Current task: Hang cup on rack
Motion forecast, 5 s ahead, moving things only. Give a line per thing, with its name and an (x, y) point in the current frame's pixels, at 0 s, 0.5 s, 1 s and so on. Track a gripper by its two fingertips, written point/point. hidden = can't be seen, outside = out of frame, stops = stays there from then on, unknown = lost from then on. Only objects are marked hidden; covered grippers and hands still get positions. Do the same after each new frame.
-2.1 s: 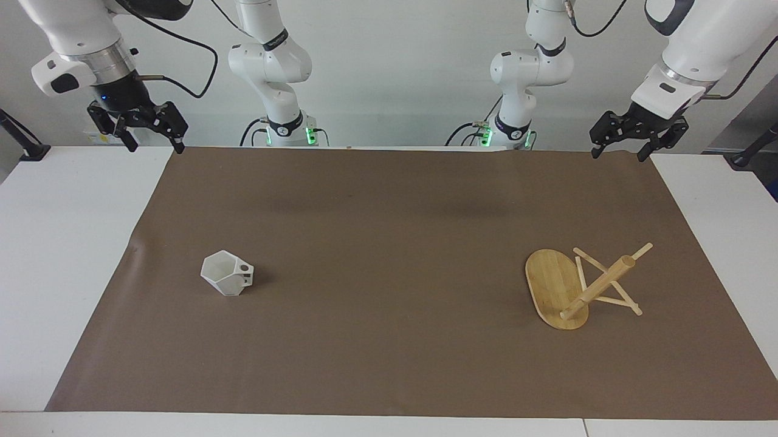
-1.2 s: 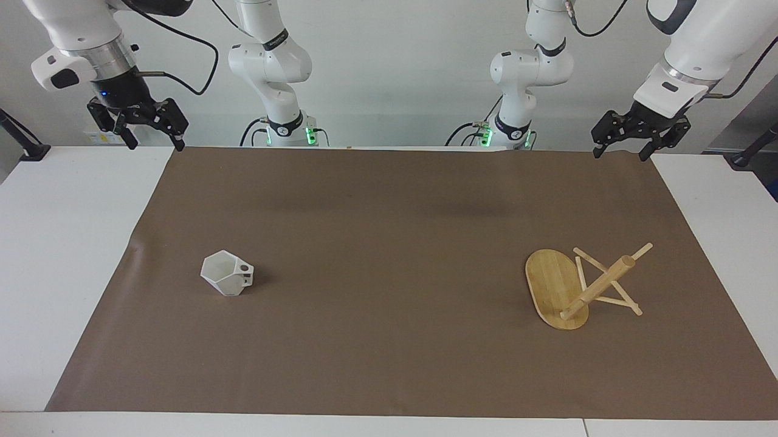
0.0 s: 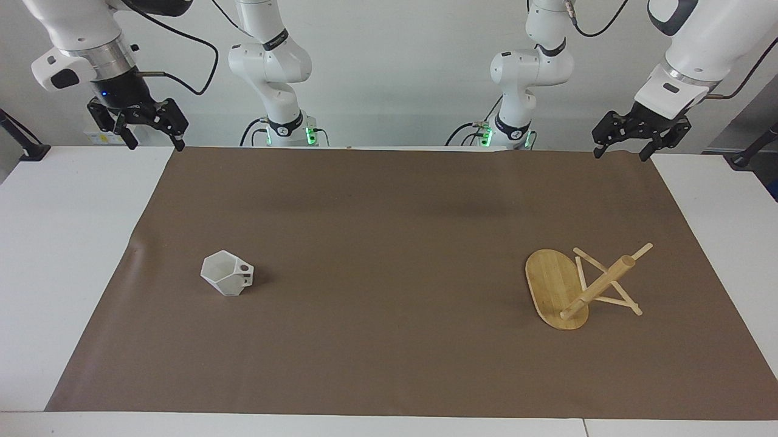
robot's right gripper: (136, 147)/(180, 148) (135, 147)/(180, 148) (135, 147)/(179, 148) (136, 148)/(181, 149) (135, 152)/(179, 153) (135, 180)/(180, 181) (145, 226)/(188, 227) (165, 257)/(205, 257) (178, 271)/(217, 270) (186, 272)/(223, 271) (187, 272)/(224, 271)

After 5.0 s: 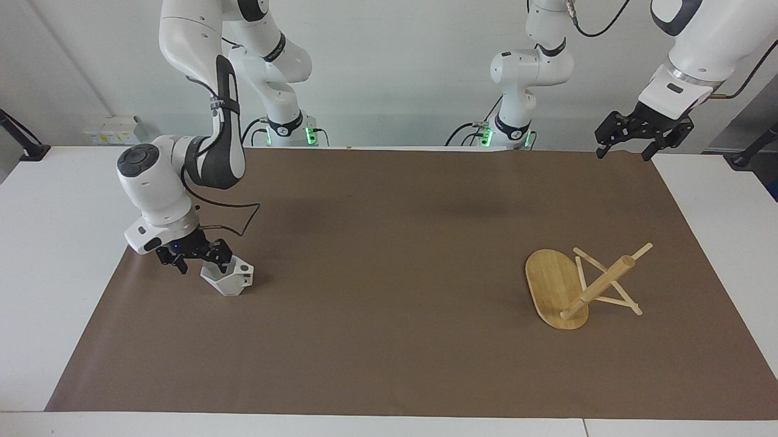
white hexagonal cup: (227, 273) (227, 273) (226, 273) (223, 271) (220, 265) (211, 248) (200, 217) (193, 188) (199, 180) (231, 177) (258, 172)
robot's right gripper: (187, 272)/(224, 271) (194, 274)/(219, 273) (207, 274)/(208, 274) (207, 274)/(208, 274) (201, 267)/(203, 266) (189, 246)/(191, 246) (177, 214)/(179, 214) (170, 189)/(172, 189) (167, 179)/(169, 179) (203, 178)/(205, 178) (247, 173)/(249, 173)

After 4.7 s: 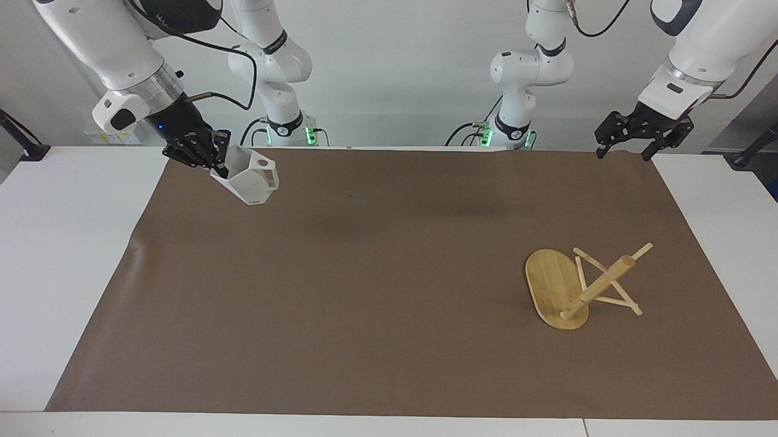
white hexagonal cup: (244, 175) (269, 170) (339, 149) (379, 145) (422, 140) (464, 135) (473, 133) (481, 129) stops
robot's left gripper: (602, 154)/(645, 156) (602, 154)/(645, 156) (585, 155)/(622, 154) (553, 162)/(577, 152) (534, 170)/(537, 150) (538, 177)/(519, 146) (516, 187)/(502, 152) (502, 170)/(493, 134) (500, 166)/(492, 130) (499, 164)/(492, 127) (498, 156)/(490, 120)
robot's right gripper: (221, 176)/(223, 176) (273, 168)/(275, 168) (316, 156)/(318, 156) (366, 151)/(368, 150) (416, 146)/(417, 145) (443, 143)/(444, 142) (454, 139)/(455, 138) stops

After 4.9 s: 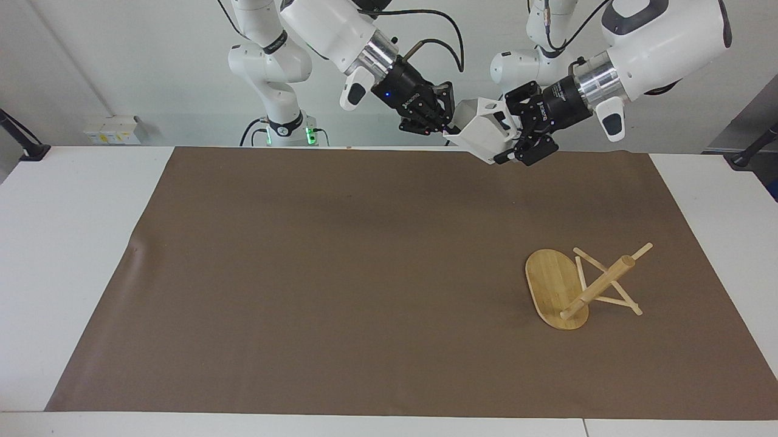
white hexagonal cup: (480, 130) (481, 129) (481, 129) (481, 130) (481, 129) (481, 130) (481, 132) (490, 155) (503, 185) (515, 211) (524, 222)
robot's left gripper: (498, 157)/(490, 121) (498, 155)/(490, 119) (496, 156)/(487, 120) (496, 156)/(486, 122) (495, 156)/(486, 127) (495, 156)/(486, 128) (496, 156)/(487, 127) (512, 175)/(496, 146) (530, 198)/(506, 174) (537, 213)/(511, 193) (544, 223)/(516, 207)
robot's right gripper: (458, 138)/(460, 137) (459, 137)/(461, 136) (459, 138)/(460, 137) (459, 138)/(461, 137) (459, 137)/(461, 137) (451, 142)/(467, 132) (438, 144)/(472, 122) (429, 150)/(464, 129) (379, 180)/(417, 158) (295, 208)/(337, 191) (221, 216)/(267, 204)

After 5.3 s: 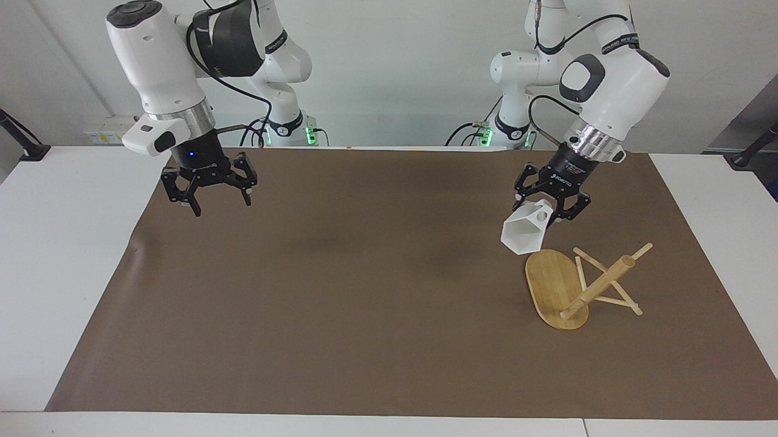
white hexagonal cup: (526, 227) (530, 240) (534, 245) (547, 250) (555, 257) (560, 262) (569, 264) (576, 266) (576, 266) (574, 266) (581, 283)
robot's left gripper: (545, 227)/(518, 211) (549, 239)/(521, 224) (553, 245)/(524, 231) (562, 247)/(533, 234) (568, 251)/(540, 240) (569, 256)/(541, 246) (577, 258)/(549, 248) (584, 258)/(557, 250) (582, 258)/(555, 250) (581, 258)/(554, 249) (584, 255)/(549, 244)
robot's right gripper: (198, 213)/(244, 203) (179, 200)/(223, 193) (181, 184)/(223, 181) (177, 165)/(220, 163) (179, 160)/(222, 158) (177, 160)/(220, 158) (163, 163)/(206, 163) stops

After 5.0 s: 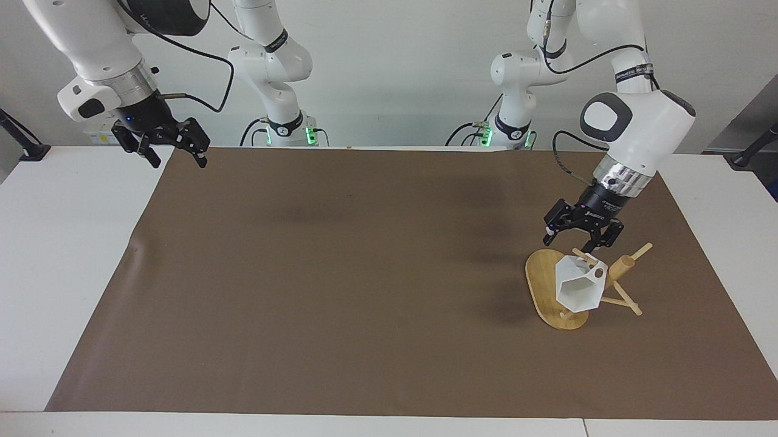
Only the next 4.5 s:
robot's left gripper: (584, 255)/(549, 244) (590, 243)/(554, 226) (588, 219)/(551, 195) (586, 201)/(559, 173) (585, 198)/(573, 172) (581, 196)/(590, 175) (581, 183)/(612, 172) (598, 165)/(640, 165) (602, 158)/(648, 160) (596, 156)/(642, 159)

